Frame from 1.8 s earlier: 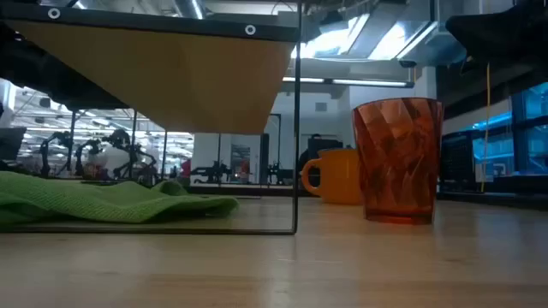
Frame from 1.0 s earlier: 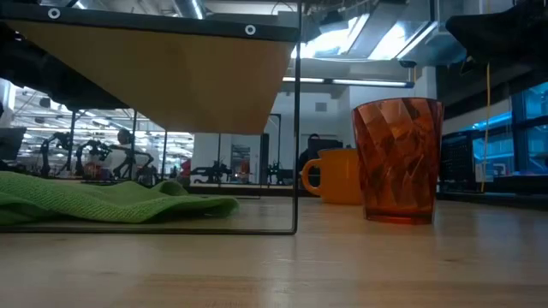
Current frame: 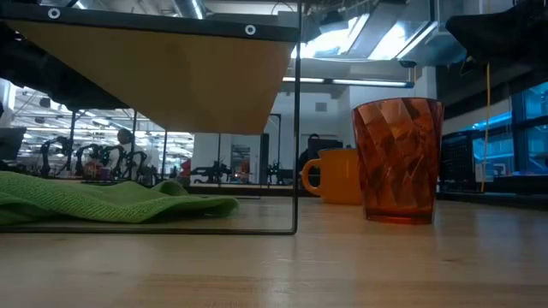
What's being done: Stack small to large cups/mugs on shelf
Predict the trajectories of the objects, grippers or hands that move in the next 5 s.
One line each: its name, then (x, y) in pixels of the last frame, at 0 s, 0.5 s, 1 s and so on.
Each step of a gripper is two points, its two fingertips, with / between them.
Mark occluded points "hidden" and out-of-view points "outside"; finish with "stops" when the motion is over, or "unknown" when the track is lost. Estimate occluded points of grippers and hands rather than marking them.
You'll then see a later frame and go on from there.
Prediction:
right gripper: (446, 23)/(448, 27) (445, 23)/(447, 27) (448, 21)/(448, 25) (450, 20)/(450, 24) (452, 18)/(451, 22) (425, 44)/(429, 48) (407, 101)/(422, 104) (403, 136)/(423, 138) (404, 127)/(424, 133) (406, 110)/(425, 120) (405, 128)/(420, 137)

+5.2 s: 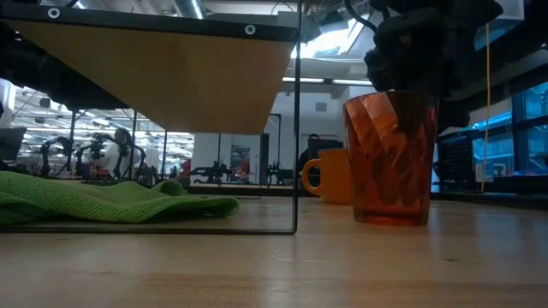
red translucent cup: (391, 157) (380, 130) (319, 95) (259, 67) hidden hidden hidden hidden hidden hidden hidden
right gripper: (408, 137)/(420, 144) (386, 127)/(398, 132) (324, 95)/(334, 99) (264, 66)/(272, 70) (254, 73)/(262, 78) (244, 81)/(253, 86) stops
left gripper: (141, 101)/(137, 107) (141, 101)/(137, 107) (141, 101)/(137, 107) (141, 101)/(137, 107) (141, 101)/(137, 107) (141, 101)/(137, 107) (146, 85)/(137, 91) (150, 68)/(137, 74) (146, 60)/(133, 66) (146, 60)/(133, 66) (154, 58)/(141, 64)

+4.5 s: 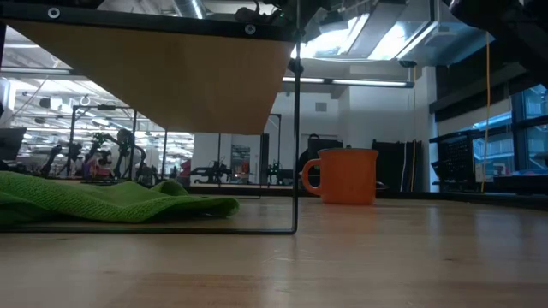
right gripper: (244, 84)/(253, 88) (243, 83)/(253, 87) (242, 82)/(253, 86) (241, 81)/(253, 86) (241, 81)/(253, 86) (238, 79)/(253, 86) (233, 73)/(250, 81) (224, 68)/(243, 75) (223, 68)/(241, 75) (227, 60)/(246, 67) (265, 63)/(278, 68)
left gripper: (146, 60)/(133, 66) (154, 58)/(141, 64) (163, 57)/(150, 63) (171, 56)/(158, 62) (176, 56)/(163, 62) (176, 60)/(163, 66) (176, 60)/(163, 66) (176, 60)/(163, 66) (176, 60)/(163, 66) (171, 60)/(158, 66) (170, 60)/(157, 66)

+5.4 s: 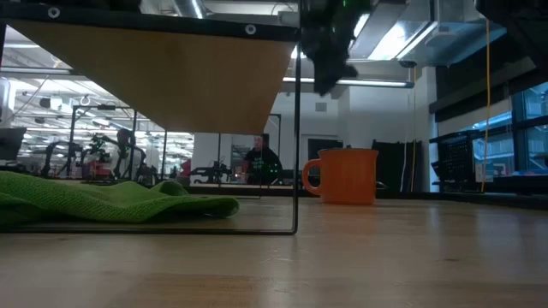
orange mug: (342, 176) (342, 176) (342, 176) (342, 176) (348, 174) (349, 151) (318, 70) (247, 15) (216, 21) (206, 21) (203, 38)
right gripper: (315, 92)/(324, 96) (365, 114)/(375, 120) (358, 144)/(373, 148) (366, 163)/(377, 164) (376, 161)/(383, 163) (373, 139)/(380, 141) (341, 56)/(349, 60) (270, 21)/(278, 26) (240, 30)/(248, 34) (231, 30)/(240, 34) (224, 44)/(233, 48)

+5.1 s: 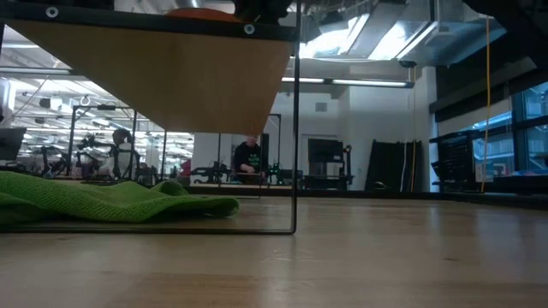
right gripper: (223, 47)/(231, 51) (230, 52)/(241, 58) (237, 58)/(250, 64) (247, 60)/(264, 67) (254, 61)/(271, 68) (253, 61)/(270, 68) (248, 61)/(265, 67) stops
left gripper: (154, 60)/(141, 66) (154, 60)/(141, 66) (154, 60)/(141, 66) (152, 57)/(139, 63) (150, 53)/(137, 59) (156, 53)/(143, 59) (158, 56)/(146, 62) (154, 56)/(142, 62) (144, 58)/(134, 64) (134, 59)/(125, 65) (128, 60)/(120, 66)

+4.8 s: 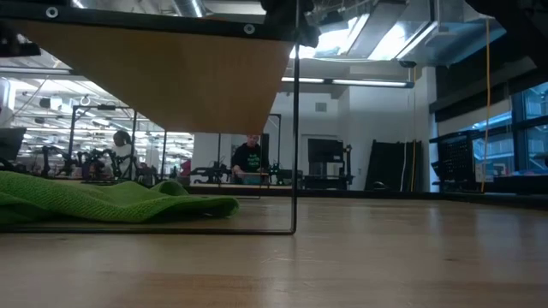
teal mug: hidden hidden hidden hidden hidden hidden hidden hidden hidden (118, 7) (146, 3)
right gripper: (248, 58)/(265, 65) (247, 58)/(264, 65) (245, 58)/(262, 65) (244, 58)/(261, 65) (244, 58)/(261, 65) (244, 58)/(261, 65) (245, 58)/(262, 65) (253, 56)/(269, 63) (269, 40)/(283, 47) outside outside

